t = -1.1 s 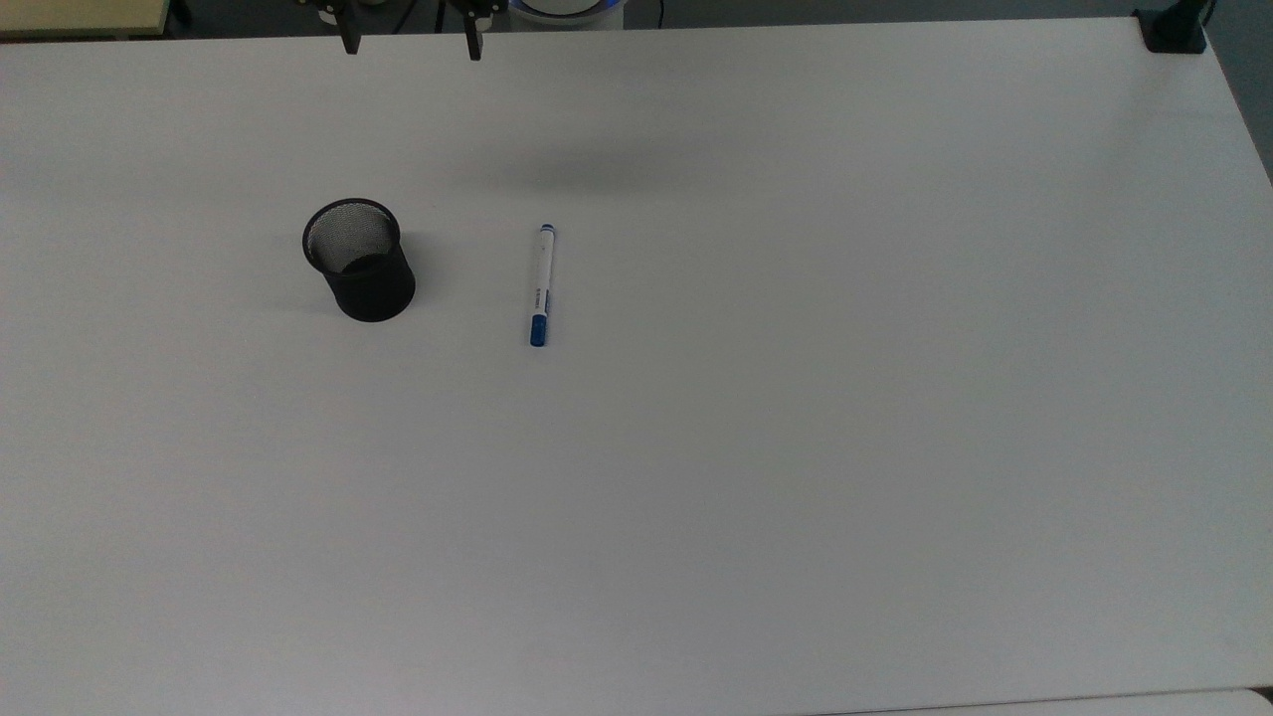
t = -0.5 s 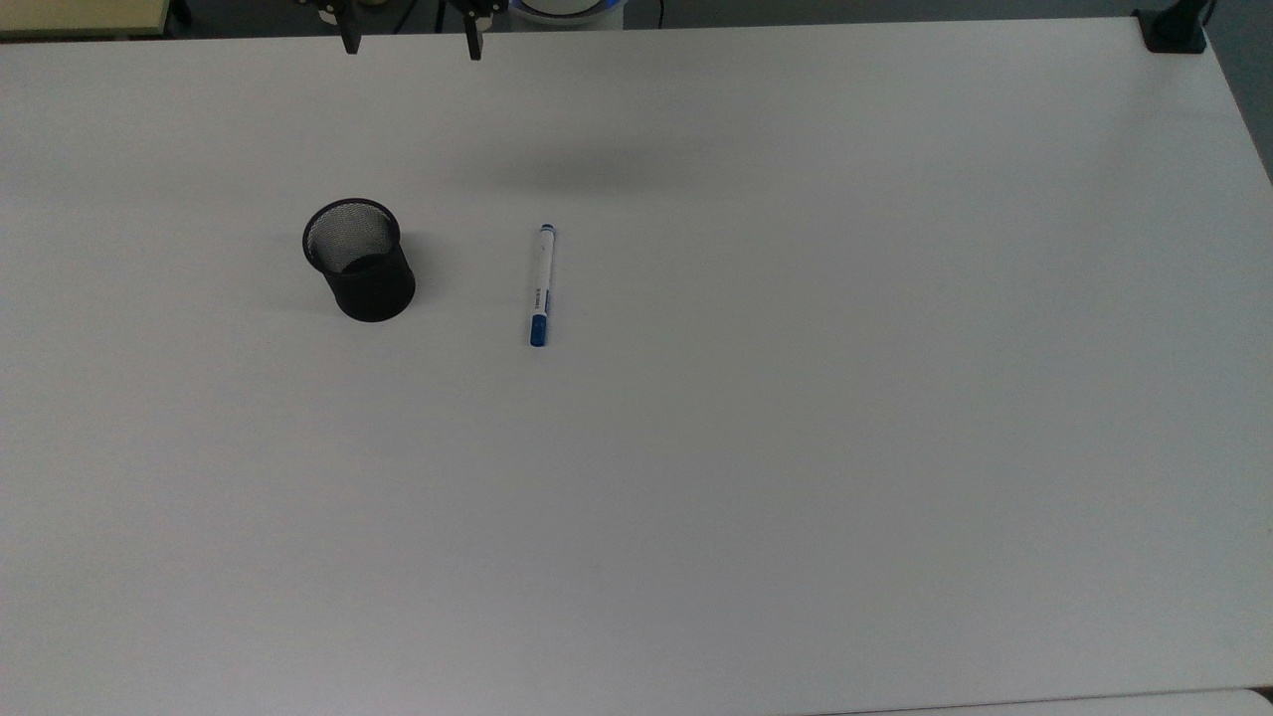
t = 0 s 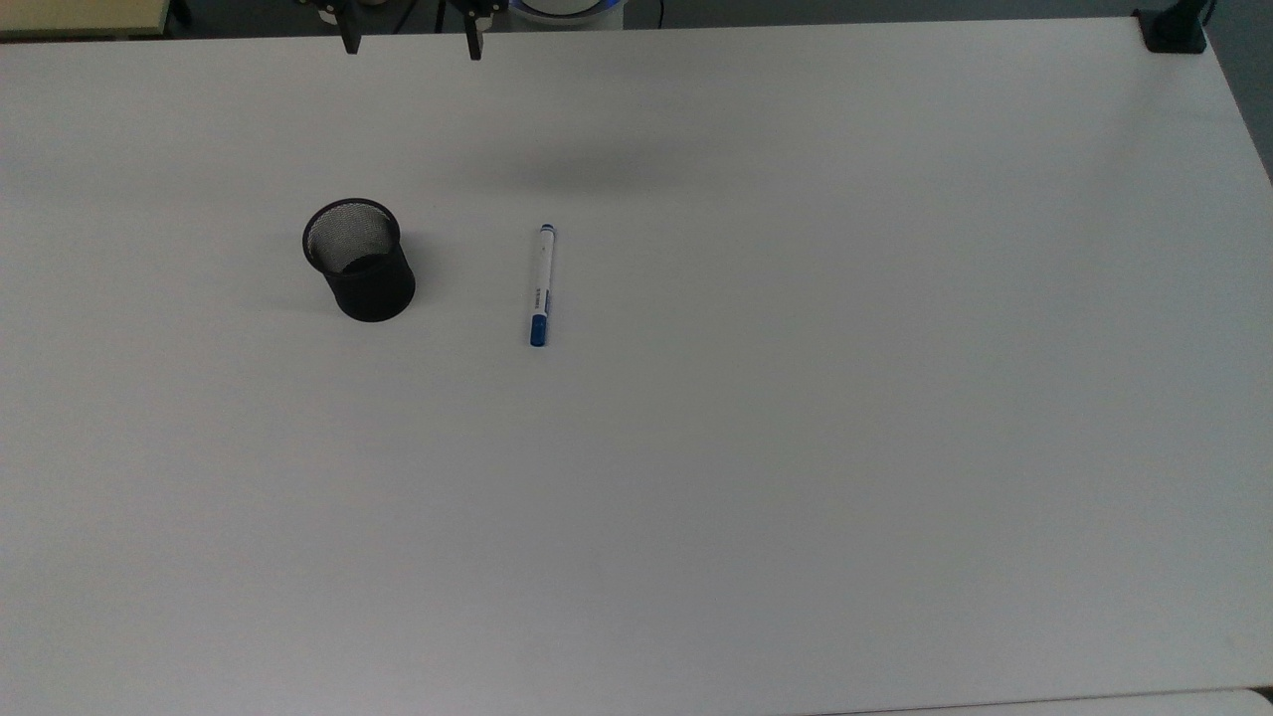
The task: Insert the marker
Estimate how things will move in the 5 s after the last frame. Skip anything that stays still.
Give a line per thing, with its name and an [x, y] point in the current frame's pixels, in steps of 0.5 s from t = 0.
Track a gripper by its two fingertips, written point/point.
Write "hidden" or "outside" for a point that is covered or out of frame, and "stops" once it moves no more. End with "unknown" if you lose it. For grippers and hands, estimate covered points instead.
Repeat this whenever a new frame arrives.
white marker with blue cap: [543, 286] [543, 286] [543, 286] [543, 286] [543, 286] [543, 286] [543, 286] [532, 285] [435, 223] [346, 194] [323, 215]
black two-finger gripper: [352, 52]/[475, 58] [350, 64]/[474, 56] [363, 103]/[480, 91] [406, 211]/[512, 202] [474, 292]/[564, 291] [506, 321]/[576, 323] [517, 332]/[556, 334] [519, 335]/[541, 335] [416, 269]/[440, 271] [312, 225]/[339, 230] [282, 240]/[309, 246]

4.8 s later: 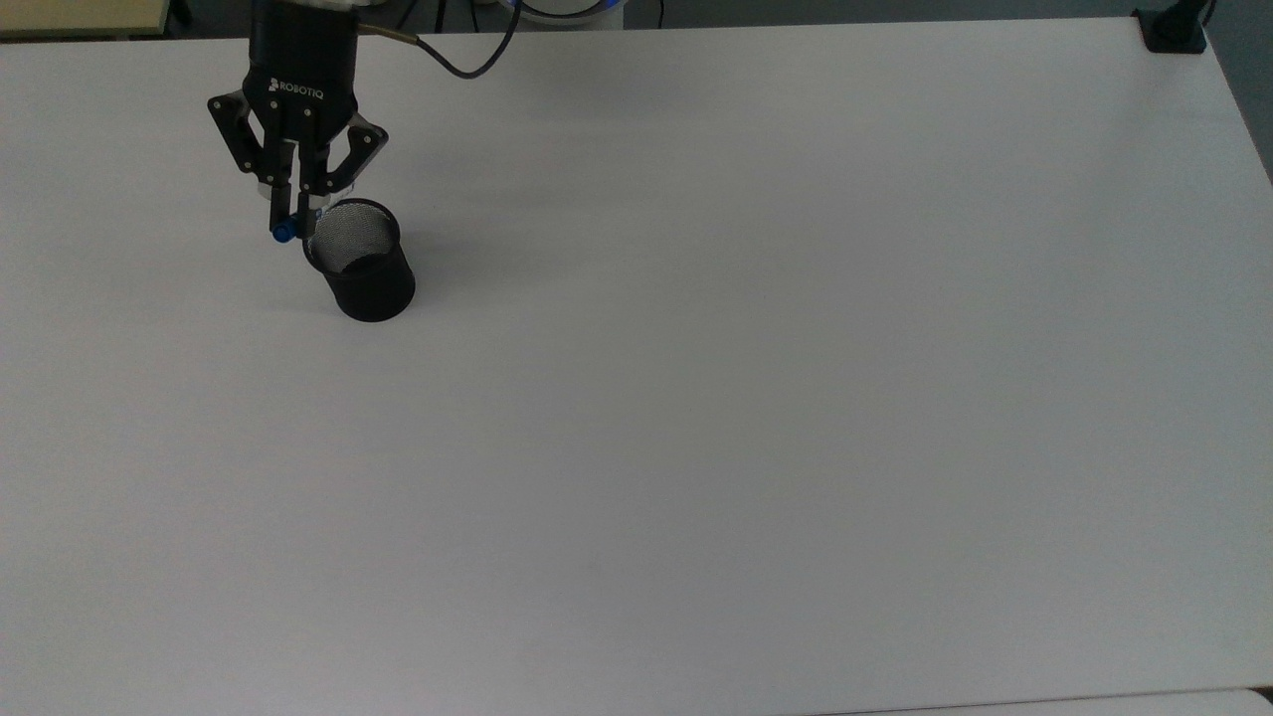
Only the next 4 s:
white marker with blue cap: [318, 207] [329, 225] [343, 245] [360, 246] [362, 254] stops
black two-finger gripper: [276, 231]/[304, 237] [289, 250]/[316, 256] [304, 272]/[328, 276] [316, 268]/[347, 275] [287, 251]/[355, 265] [237, 215]/[335, 239] [292, 107]/[405, 133] [390, 39]/[507, 56] [400, 55]/[519, 71]

